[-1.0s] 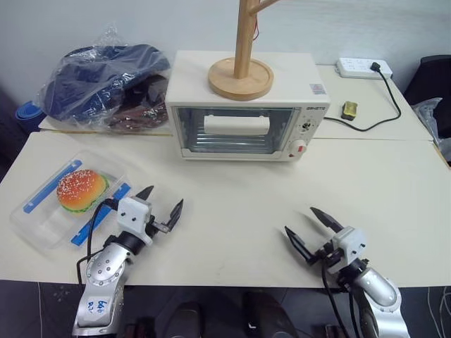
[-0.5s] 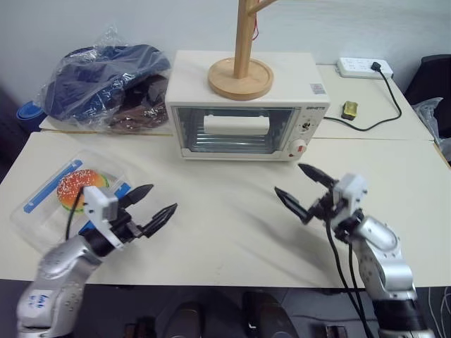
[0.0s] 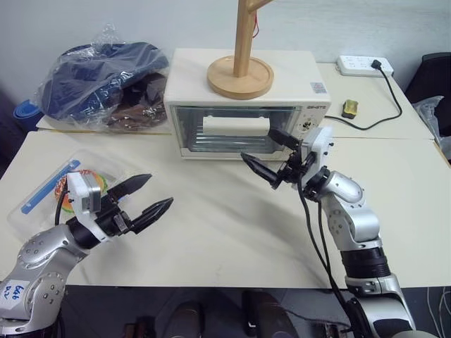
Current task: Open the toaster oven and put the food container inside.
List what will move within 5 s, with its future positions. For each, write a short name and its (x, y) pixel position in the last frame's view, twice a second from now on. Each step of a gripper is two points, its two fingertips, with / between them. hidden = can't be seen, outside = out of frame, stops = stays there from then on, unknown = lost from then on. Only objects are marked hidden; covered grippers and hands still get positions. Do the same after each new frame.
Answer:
glass toaster oven door with white handle: (235, 131) (235, 153) (235, 168) (233, 185) stops
clear plastic food container with blue clips: (70, 201) (70, 201) (70, 201) (70, 201) (70, 201) (78, 197) (75, 204) (104, 210) (168, 188) (217, 178) (232, 177)
toy sesame hamburger: (82, 190) (82, 190) (82, 190) (82, 190) (82, 190) (90, 187) (86, 195) (114, 202) (153, 178) (199, 168) (238, 177)
left gripper: (151, 175)/(173, 198) (147, 141)/(157, 151) (183, 153)/(185, 155) (175, 178)/(183, 184) (118, 176)/(145, 194) outside (40, 224)/(42, 227) (62, 217)/(64, 220) (123, 180)/(124, 183) (177, 162)/(177, 166) (188, 173)/(189, 176)
right gripper: (266, 130)/(240, 154) (260, 160)/(242, 192) (277, 178)/(260, 210) (300, 189)/(284, 219) (292, 169)/(276, 202) (259, 175)/(250, 219) (260, 174)/(250, 217) (264, 175)/(252, 216) (285, 183)/(269, 219) (296, 187)/(276, 221) (286, 208)/(273, 232)

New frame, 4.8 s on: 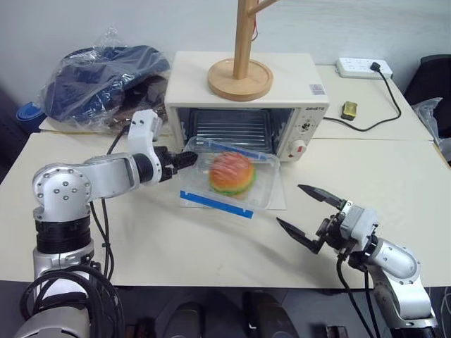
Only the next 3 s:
glass toaster oven door with white handle: (233, 185) (233, 185) (233, 185) (233, 185) (233, 185) (234, 164) (239, 131)
clear plastic food container with blue clips: (229, 177) (237, 178) (241, 151) (238, 140) (234, 132) (231, 130) (237, 123)
toy sesame hamburger: (231, 174) (248, 182) (251, 155) (248, 138) (244, 128) (242, 125) (247, 118)
left gripper: (197, 154)/(197, 158) (175, 201)/(176, 203) (215, 177)/(216, 179) (193, 176)/(198, 182) (172, 187)/(178, 207) (146, 186)/(159, 218) (123, 161)/(149, 185)
right gripper: (297, 185)/(276, 218) (269, 242)/(268, 253) (261, 184)/(261, 187) (276, 174)/(276, 176) (285, 183)/(285, 185) (286, 174)/(286, 176) (293, 114)/(291, 117)

